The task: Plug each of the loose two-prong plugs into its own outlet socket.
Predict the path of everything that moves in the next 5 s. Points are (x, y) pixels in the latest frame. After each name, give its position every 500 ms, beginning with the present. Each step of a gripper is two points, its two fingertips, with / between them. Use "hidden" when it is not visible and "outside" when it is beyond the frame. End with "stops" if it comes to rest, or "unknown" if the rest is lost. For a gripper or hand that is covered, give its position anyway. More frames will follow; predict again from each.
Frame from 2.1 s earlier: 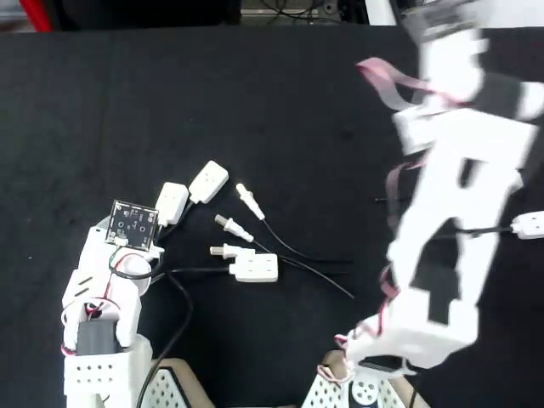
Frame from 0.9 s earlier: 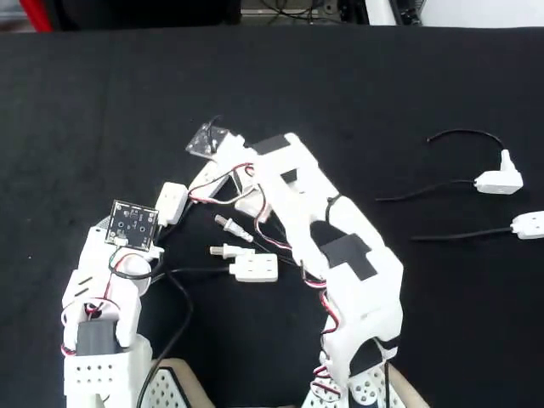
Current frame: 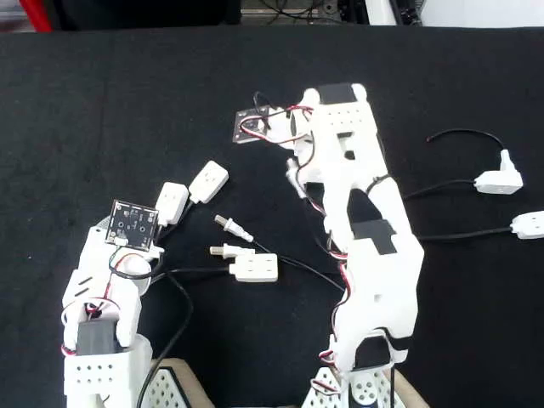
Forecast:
white two-prong plug with black cord: (295, 178) (296, 185) (296, 185) (296, 185) (296, 185) hidden hidden (296, 185) hidden hidden (292, 193)
right gripper: (294, 184)/(304, 174) (333, 145)/(353, 127) (332, 203)/(355, 188) (322, 213)/(345, 198) (315, 210)/(337, 195) (308, 217)/(329, 203) (313, 209)/(332, 194) (318, 196)/(338, 179) (301, 196)/(320, 180) (295, 191)/(309, 180) (298, 194)/(303, 183)

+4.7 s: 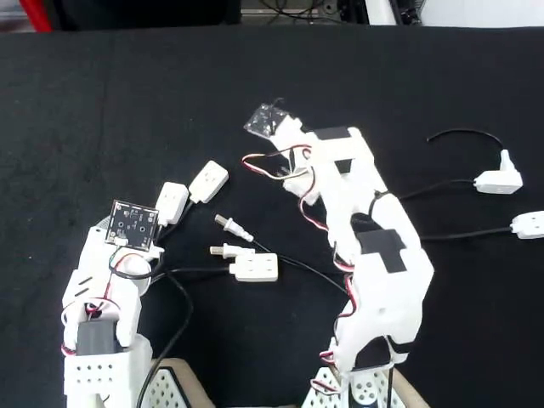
white two-prong plug with black cord: hidden (292, 193) (291, 199) (290, 204) (291, 204) (296, 204) (300, 208) (299, 209) stops
right gripper: (297, 187)/(307, 179) (298, 199)/(301, 186) (309, 200)/(317, 186) (323, 202)/(336, 187) (343, 202)/(356, 190) (342, 182)/(348, 176) (345, 163)/(352, 157) (326, 164)/(340, 154) (307, 171)/(329, 165) (302, 177)/(326, 178) (306, 180)/(318, 182)

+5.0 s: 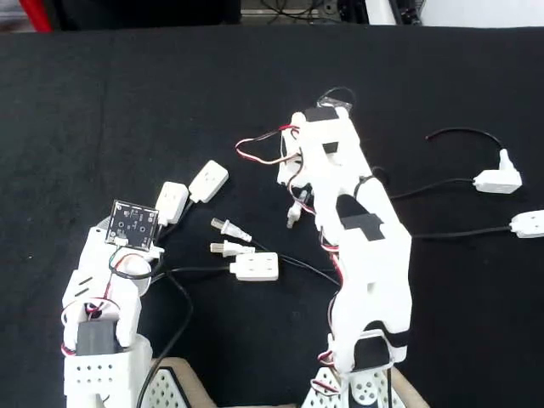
white two-prong plug with black cord: (296, 210) (303, 201) hidden hidden hidden (320, 218) (320, 217) (319, 216) (318, 215) hidden hidden
left gripper: (119, 217)/(129, 220) (119, 217)/(129, 220) (119, 217)/(129, 220) (119, 217)/(129, 220) (119, 217)/(129, 220) (119, 217)/(129, 220) (119, 217)/(129, 220) (119, 217)/(129, 220) (124, 216)/(134, 219) (137, 213)/(146, 217) (156, 203)/(164, 205)
right gripper: (306, 180)/(318, 182) (306, 172)/(314, 172) (307, 186)/(318, 179) (309, 194)/(321, 186) (311, 200)/(324, 192) (312, 207)/(327, 199) (312, 209)/(326, 201) (312, 210)/(324, 202) (301, 203)/(313, 197) (275, 187)/(287, 180) (250, 180)/(263, 173)

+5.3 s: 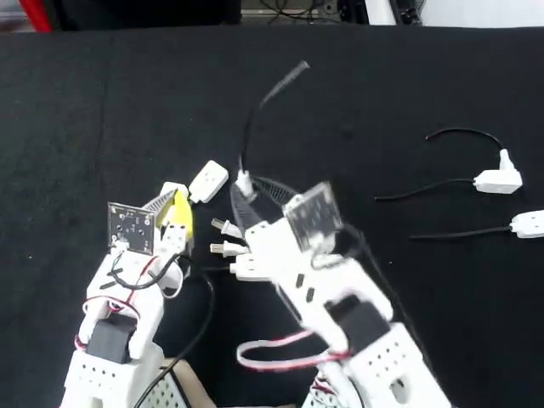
white two-prong plug with black cord: (245, 184) (213, 216) (207, 225) (216, 219) (220, 205) (218, 212) (222, 217) (225, 225) (253, 216) (292, 196) hidden
left gripper: (174, 190)/(180, 190) (184, 190)/(190, 192) (170, 184)/(176, 185) (164, 182)/(172, 183) (186, 196)/(204, 199) (186, 198)/(204, 201) (191, 205)/(211, 209) (188, 205)/(208, 207) (170, 197)/(190, 201) (136, 188)/(158, 190) (119, 191)/(143, 189)
right gripper: (235, 184)/(251, 177) (203, 218)/(220, 208) (198, 228)/(215, 217) (207, 223)/(224, 213) (209, 207)/(227, 201) (207, 214)/(224, 207) (209, 218)/(229, 211) (212, 225)/(226, 216) (239, 217)/(251, 208) (296, 190)/(307, 182) (321, 176)/(332, 168)

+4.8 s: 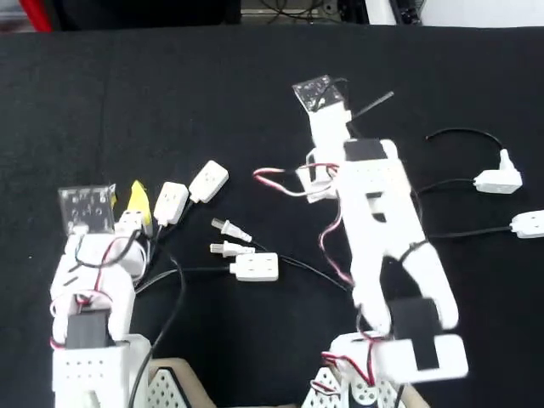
white outlet socket with black cord: (172, 203) (172, 203) (172, 203) (172, 203) (171, 204) (170, 204) hidden hidden hidden hidden (282, 207)
left gripper: (114, 184)/(137, 181) (128, 200)/(151, 200) (141, 204)/(168, 207) (160, 205)/(185, 211) (159, 204)/(184, 210) (159, 204)/(182, 210) (193, 202)/(216, 209) (236, 199)/(258, 209) (283, 207)/(301, 221) (281, 205)/(298, 221) (275, 199)/(291, 216)
right gripper: (321, 174)/(332, 167) (320, 178)/(331, 171) (318, 176)/(329, 168) (318, 176)/(329, 168) (318, 176)/(329, 168) (318, 176)/(329, 168) (339, 169)/(351, 162) (366, 161)/(378, 155) (391, 161)/(403, 155) stops

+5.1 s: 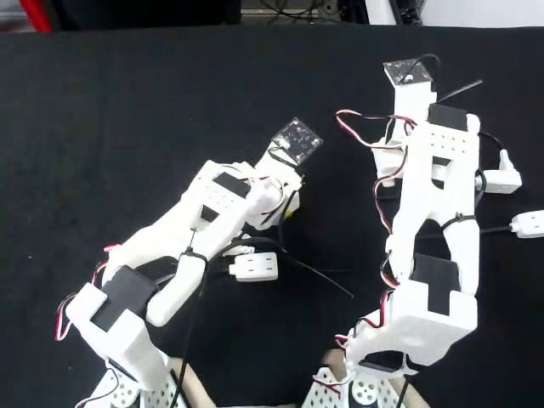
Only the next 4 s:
white outlet socket with black cord: (282, 207) (283, 207) hidden hidden hidden (270, 192) stops
left gripper: (274, 198)/(290, 215) (263, 189)/(280, 202) (275, 217)/(293, 235) (262, 200)/(280, 216) (222, 193)/(242, 203) (164, 191)/(188, 196) (114, 218)/(138, 220) (114, 231)/(136, 235) (114, 232)/(137, 236)
right gripper: (389, 160)/(401, 154) (389, 160)/(401, 154) (389, 160)/(401, 154) (389, 160)/(401, 154) (369, 163)/(381, 157) (337, 167)/(348, 160) (301, 167)/(312, 159) (281, 187)/(292, 178) (283, 185)/(294, 177)

